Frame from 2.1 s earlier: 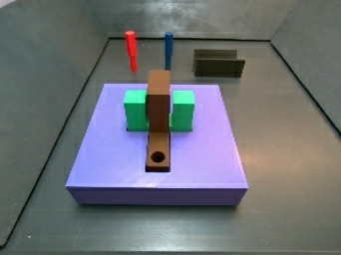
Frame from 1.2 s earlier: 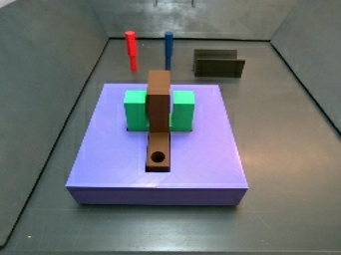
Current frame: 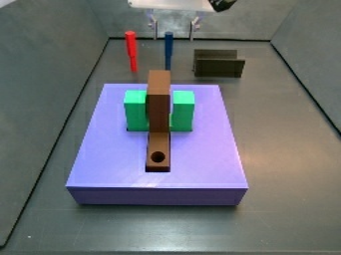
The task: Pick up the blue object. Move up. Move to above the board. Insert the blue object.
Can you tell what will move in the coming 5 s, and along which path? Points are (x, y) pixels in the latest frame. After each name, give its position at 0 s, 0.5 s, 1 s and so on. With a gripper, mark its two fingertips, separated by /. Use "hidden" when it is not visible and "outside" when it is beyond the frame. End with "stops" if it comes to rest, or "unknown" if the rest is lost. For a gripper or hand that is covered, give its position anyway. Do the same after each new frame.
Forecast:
blue peg: (168, 51) (170, 51) (170, 50) (168, 50) (168, 46) (169, 33) (169, 8) hidden hidden hidden hidden
gripper: (190, 39)/(156, 37) (188, 48)/(155, 46) (177, 47)/(162, 46) (175, 46)/(161, 45) (175, 45)/(161, 44) (178, 32)/(163, 31) outside outside outside outside outside

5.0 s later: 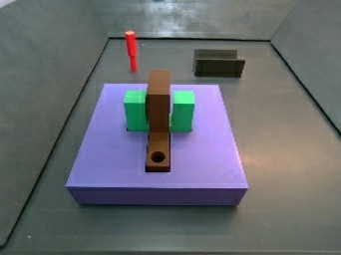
blue peg: hidden (154, 12) (156, 53) (156, 95) (159, 116) (158, 122) (158, 125) (160, 127) (160, 131) (159, 136) (158, 139)
gripper: outside outside (176, 51)/(134, 51) (171, 100)/(135, 99) (176, 116)/(143, 115) (174, 121)/(142, 120) (172, 125)/(139, 124) (176, 129)/(144, 127) (176, 132)/(145, 130) (172, 139)/(143, 137) (172, 142)/(143, 139)

